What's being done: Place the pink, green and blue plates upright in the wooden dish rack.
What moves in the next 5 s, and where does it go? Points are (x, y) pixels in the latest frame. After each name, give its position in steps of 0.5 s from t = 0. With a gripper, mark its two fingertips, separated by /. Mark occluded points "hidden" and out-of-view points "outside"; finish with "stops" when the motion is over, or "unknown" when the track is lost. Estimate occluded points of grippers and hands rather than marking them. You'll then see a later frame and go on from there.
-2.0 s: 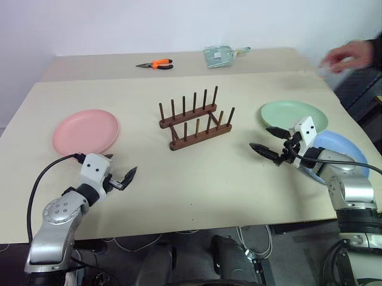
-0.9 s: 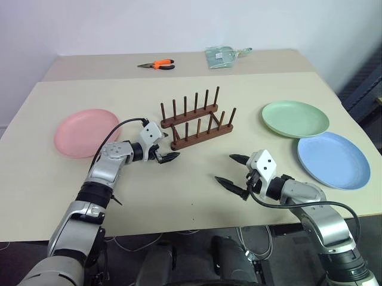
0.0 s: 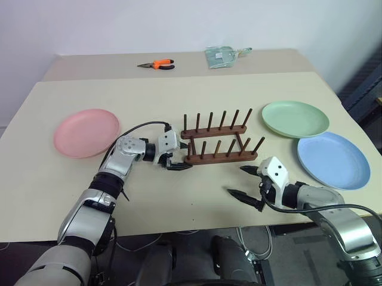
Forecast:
wooden dish rack: (220, 139) (224, 139) (222, 133) (220, 128) (220, 126) stops
pink plate: (87, 133) (92, 131) (90, 132) (88, 133) (104, 123) (146, 99) (187, 74) (207, 65) (268, 51) (258, 78) (258, 83)
left gripper: (189, 146)/(193, 166) (196, 170)/(198, 176) (134, 156)/(143, 156) (72, 143)/(89, 137) (67, 132)/(80, 125) (110, 99)/(116, 97) (152, 66)/(152, 69) (156, 62)/(158, 66) (132, 89)/(153, 96) (184, 147)/(195, 166) (189, 145)/(200, 164)
right gripper: (239, 167)/(227, 189) (249, 164)/(249, 167) (234, 156)/(230, 167) (219, 148)/(212, 167) (210, 138)/(203, 158) (207, 120)/(202, 139) (204, 102)/(202, 119) (212, 103)/(212, 107) (272, 72)/(261, 76) (270, 85)/(261, 87) (269, 90)/(259, 92)

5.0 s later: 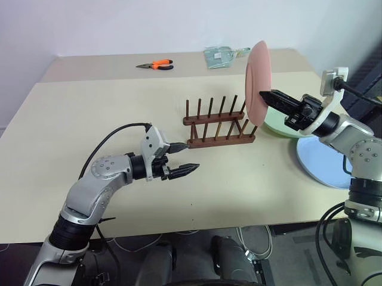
pink plate: (258, 83) (257, 82) (255, 98) (264, 102) (262, 102) (262, 102) (260, 102) (267, 102) stops
green plate: (294, 119) (294, 119) (294, 119) (291, 118) (290, 117) (301, 108) (329, 3) (224, 48) (235, 82) (228, 104) (228, 104)
right gripper: (269, 90)/(259, 92) (273, 85)/(264, 88) (273, 85)/(264, 86) (311, 105)/(297, 117) (285, 133)/(279, 142) (289, 119)/(286, 122) (332, 13)/(319, 17) (236, 35)/(227, 36) (245, 62)/(236, 64) (242, 66)/(224, 73) (268, 100)/(253, 111)

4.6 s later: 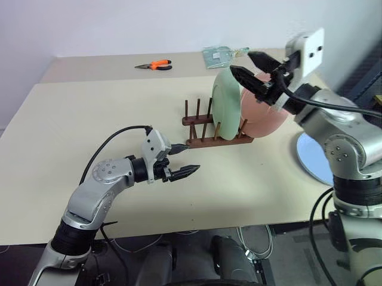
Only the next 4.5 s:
pink plate: (267, 102) (269, 103) (270, 103) (267, 102) (268, 102) (266, 102) (267, 103) (269, 103) (266, 103) (260, 102)
blue plate: (334, 159) (332, 159) (338, 144) (337, 69) (220, 17) (191, 58) (197, 89) (199, 105) stops
left gripper: (189, 146)/(200, 166) (193, 147)/(203, 167) (197, 148)/(206, 168) (195, 150)/(205, 170) (184, 152)/(194, 170) (166, 150)/(178, 166) (167, 148)/(180, 164) (169, 148)/(182, 164) (178, 147)/(190, 165) (181, 149)/(192, 166)
right gripper: (247, 53)/(230, 66) (273, 112)/(259, 122) (303, 147)/(292, 154) (322, 81)/(314, 85) (231, 6)/(220, 6) (196, 33)/(187, 35) (207, 53)/(195, 58) (221, 35)/(202, 49) (289, 67)/(286, 72) (290, 95)/(289, 99)

